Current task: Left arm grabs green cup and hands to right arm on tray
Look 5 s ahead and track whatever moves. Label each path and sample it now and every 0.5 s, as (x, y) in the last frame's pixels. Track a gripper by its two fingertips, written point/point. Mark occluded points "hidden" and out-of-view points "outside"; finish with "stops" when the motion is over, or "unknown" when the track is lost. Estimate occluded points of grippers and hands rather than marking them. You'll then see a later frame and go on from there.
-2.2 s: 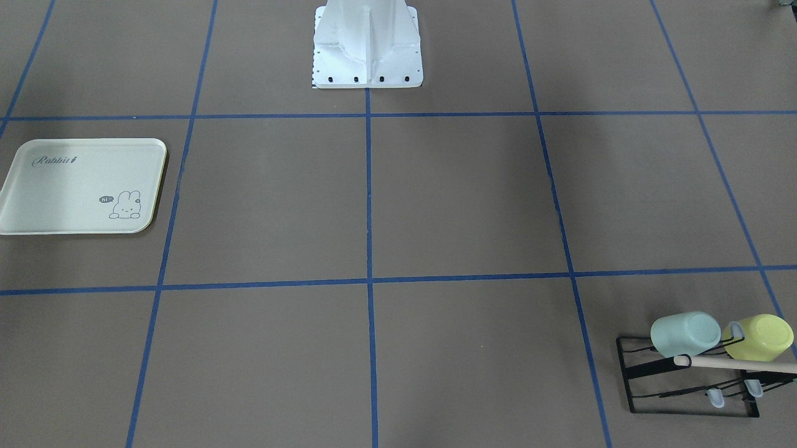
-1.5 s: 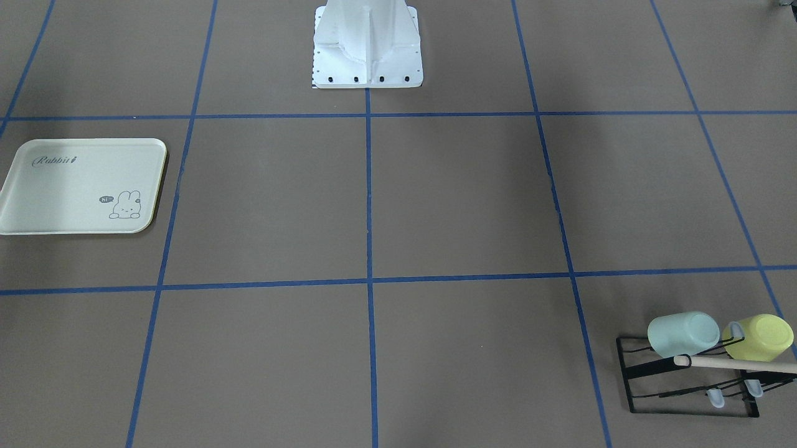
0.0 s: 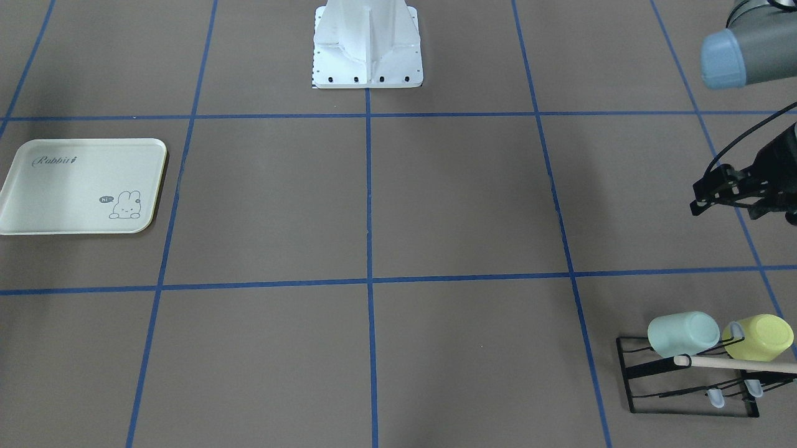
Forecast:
pale green cup: (685, 333) (685, 333) (685, 333) (685, 333) (685, 333) (685, 333) (685, 333) (689, 338) (694, 343) (690, 314) (684, 279)
robot's left gripper: (748, 216)/(694, 212) (718, 267)/(664, 264) (706, 292)/(656, 294) (709, 303)/(660, 310) (712, 309)/(663, 318) (711, 314)/(662, 324) (713, 321)/(664, 331) (712, 324)/(669, 334) (716, 332)/(681, 341) (739, 329)/(703, 339) (739, 276)/(701, 285)

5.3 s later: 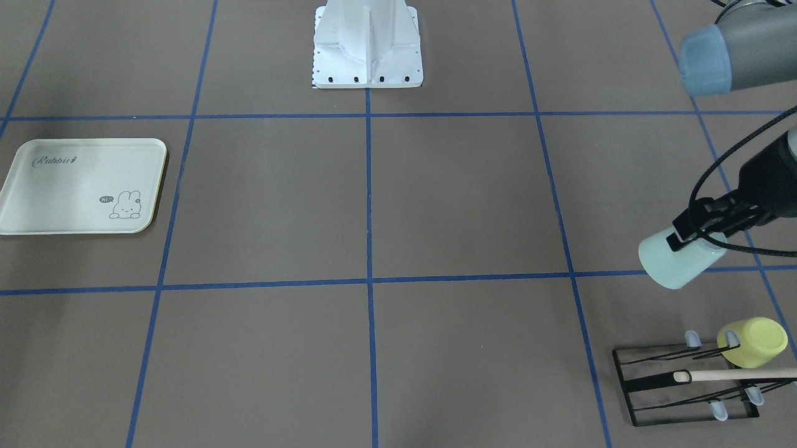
pale green cup: (680, 255) (591, 209) (502, 180) (425, 154) (404, 131) (409, 96) (414, 62) (415, 31) (403, 9) (391, 0) (382, 0)
robot's left gripper: (712, 239)/(674, 246) (621, 191)/(589, 194) (516, 154)/(487, 149) (443, 143)/(419, 132) (423, 127)/(413, 112) (419, 100)/(417, 84) (412, 52)/(412, 30) (437, 38)/(443, 15) (415, 7)/outside outside outside
robot's right gripper: outside (8, 201)/outside (94, 203)/(45, 216) (172, 189)/(132, 202) (211, 164)/(176, 180) (255, 117)/(228, 140) (309, 65)/(295, 96) (334, 24)/(328, 60) (337, 4)/(334, 42) outside/(342, 30) outside/(345, 23)

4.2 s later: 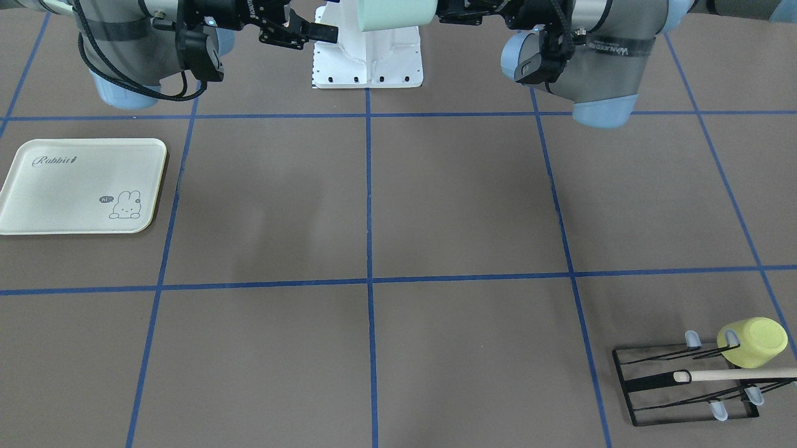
pale green cup: (397, 0) (387, 0) (380, 0) (375, 0) (369, 0) (362, 0) (338, 12) (292, 47) (227, 101) (163, 154) (95, 163)
robot's left gripper: (406, 2)/outside outside outside outside outside outside outside (419, 32)/(425, 1) (469, 72)/(454, 42) (504, 93)/(481, 71) (521, 120)/(494, 112)
robot's right gripper: outside/(338, 36) outside/(343, 27) outside/(347, 20) outside/(350, 11) outside/(348, 6) outside (325, 3)/(325, 4) (286, 63)/(286, 63) (232, 121)/(232, 121) (140, 150)/(139, 151) (67, 156)/(66, 157)

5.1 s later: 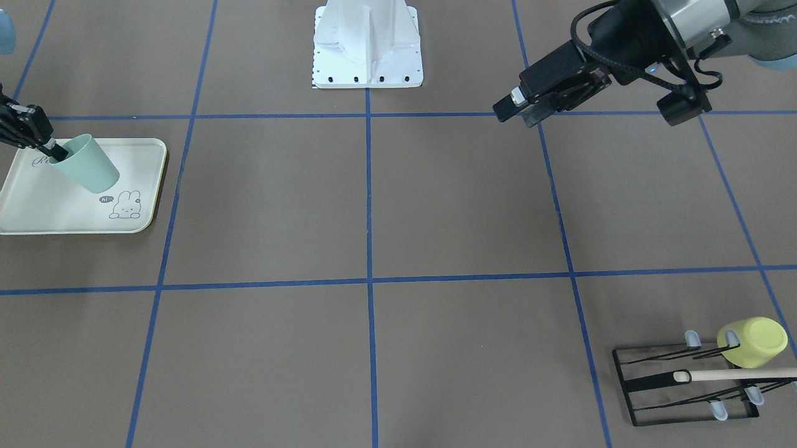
pale green cup: (87, 164) (66, 165) (57, 168) (49, 172) (52, 174) (57, 177) stops
robot's left gripper: (525, 123)/(499, 116) (583, 145)/(560, 141) (627, 161)/(601, 159) (631, 158)/(604, 154) (631, 155)/(604, 151) (631, 154)/(605, 149) (643, 157)/(618, 153) (721, 185)/(689, 180) outside/(770, 202) outside outside
robot's right gripper: (63, 157)/(62, 157) (40, 160)/(39, 160) (25, 154)/(24, 154) (19, 165)/(18, 165) (29, 170)/(28, 170) (35, 176)/(32, 177) (43, 175)/(14, 178) outside outside outside outside

